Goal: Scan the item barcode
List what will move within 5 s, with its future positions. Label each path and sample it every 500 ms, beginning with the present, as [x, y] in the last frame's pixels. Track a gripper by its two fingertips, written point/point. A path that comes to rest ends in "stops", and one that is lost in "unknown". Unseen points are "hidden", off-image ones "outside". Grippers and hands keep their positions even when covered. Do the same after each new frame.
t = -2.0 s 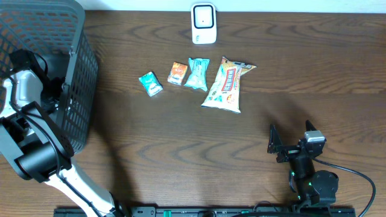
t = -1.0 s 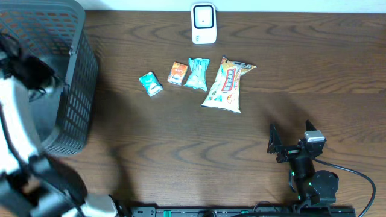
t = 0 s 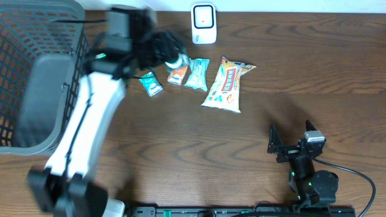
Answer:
dark green packet with round white logo: [176, 60] [183, 87] [182, 91] [182, 95] [182, 95] [182, 96] [183, 100] stops
robot's left gripper: [169, 53]/[184, 47] [173, 80]/[189, 76] [159, 78]/[182, 72] [108, 61]/[127, 52] [173, 55]/[174, 55] [175, 79]/[176, 78] [174, 94]/[175, 94] [133, 78]/[161, 68] [110, 93]/[141, 80] stops

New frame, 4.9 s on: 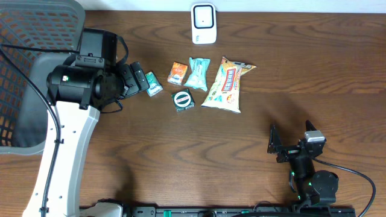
robot's right gripper: [272, 125]/[304, 121] [272, 125]/[304, 121] [266, 127]/[293, 122] [292, 140]/[307, 117] [279, 93]/[310, 78] [235, 82]/[260, 74] [213, 101]/[240, 88] [213, 102]/[240, 89] [212, 104]/[238, 91] [202, 84]/[226, 70] [192, 66]/[218, 56]

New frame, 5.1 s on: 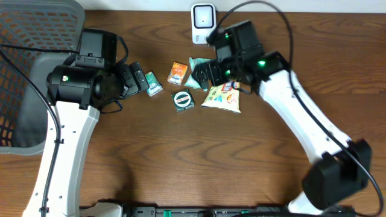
robot's right gripper: [193, 77]/[218, 68] [196, 88]/[221, 80] [198, 89]/[224, 82] [199, 90]/[224, 82] [199, 90]/[224, 82] [198, 90]/[224, 82] [206, 82]/[233, 77] [225, 69]/[252, 69] [230, 67]/[254, 69] [222, 83]/[241, 87] [226, 92]/[226, 92]

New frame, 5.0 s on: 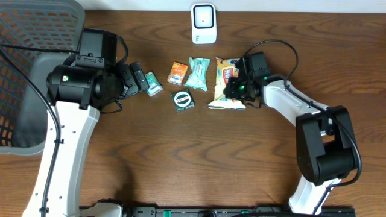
large yellow and white snack bag: [228, 84] [239, 78] [250, 71] [246, 79] [247, 92] [250, 94] [250, 93] [250, 85] [244, 81] [237, 97] [238, 100]
robot's right gripper: [226, 92]/[226, 92] [245, 84]/[245, 84] [263, 77]/[263, 76] [233, 101]/[250, 90] [204, 90]/[230, 76] [246, 65]/[265, 62] [243, 89]/[249, 89] [253, 74]/[253, 74] [240, 93]/[244, 89] [220, 84]/[233, 77] [234, 75]/[236, 75]

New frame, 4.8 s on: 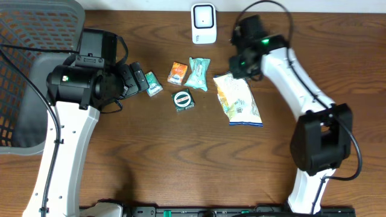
large yellow and white snack bag: [238, 99] [239, 101] [239, 101] [239, 102] [239, 102] [239, 102] [240, 103] [240, 104] [241, 106] [243, 107] [243, 108]
robot's right gripper: [234, 71]/[240, 70] [226, 90]/[226, 90] [236, 84]/[239, 83] [246, 106]/[248, 106] [247, 116]/[247, 116] [238, 83]/[239, 83] [229, 98]/[232, 97] [225, 71]/[227, 70] [225, 89]/[227, 88] [234, 93]/[243, 91] [240, 125]/[245, 124]

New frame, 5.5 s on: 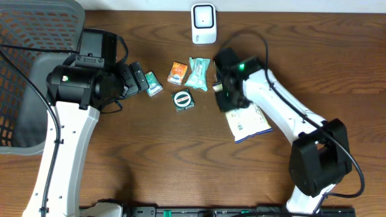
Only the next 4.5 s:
large yellow and white snack bag: [242, 110] [242, 110] [242, 110] [242, 110] [242, 110] [240, 109] [237, 108] [236, 108] stops
robot's right gripper: [224, 106]/[234, 104] [227, 83]/[244, 79] [229, 88]/[246, 83] [240, 87]/[245, 86] [241, 95]/[241, 95] [231, 81]/[231, 81] [220, 98]/[220, 98] [231, 93]/[231, 93] [236, 129]/[236, 129] [232, 81]/[235, 81]

